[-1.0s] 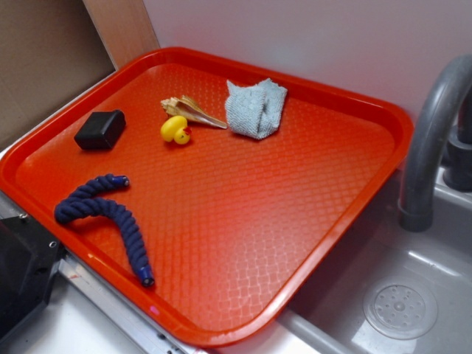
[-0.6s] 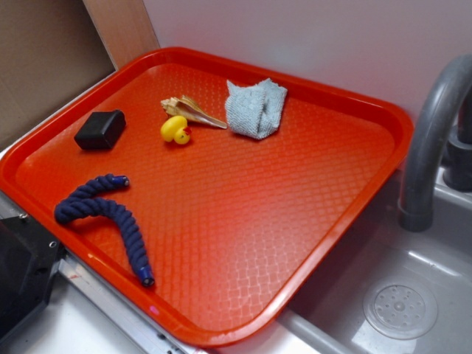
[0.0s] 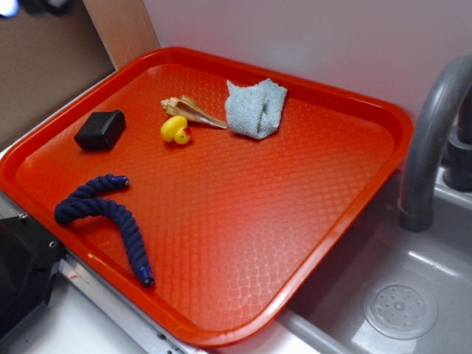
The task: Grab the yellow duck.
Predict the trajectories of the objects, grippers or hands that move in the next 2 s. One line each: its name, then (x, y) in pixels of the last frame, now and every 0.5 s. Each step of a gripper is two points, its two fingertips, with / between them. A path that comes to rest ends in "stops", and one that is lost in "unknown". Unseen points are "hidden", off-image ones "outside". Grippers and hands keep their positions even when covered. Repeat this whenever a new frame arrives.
robot's right gripper: (22, 10)/(67, 10) (127, 70)/(173, 75) (166, 114)/(208, 127) (176, 129)/(215, 142) (178, 135)/(210, 145)

